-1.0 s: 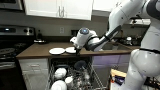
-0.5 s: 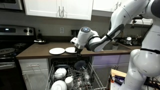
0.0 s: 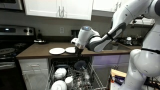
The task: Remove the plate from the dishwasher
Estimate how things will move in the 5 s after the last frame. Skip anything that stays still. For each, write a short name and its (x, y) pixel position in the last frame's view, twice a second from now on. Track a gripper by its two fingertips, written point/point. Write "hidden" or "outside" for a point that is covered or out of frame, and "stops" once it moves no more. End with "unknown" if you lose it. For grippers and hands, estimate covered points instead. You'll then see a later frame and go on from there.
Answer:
gripper: (76, 53)/(78, 60) (76, 54)/(78, 61) (77, 56)/(78, 62) (75, 55)/(76, 60) (75, 55)/(75, 60) (75, 54)/(75, 60) (75, 54)/(75, 59) (75, 54)/(75, 59) (75, 54)/(75, 59) stops

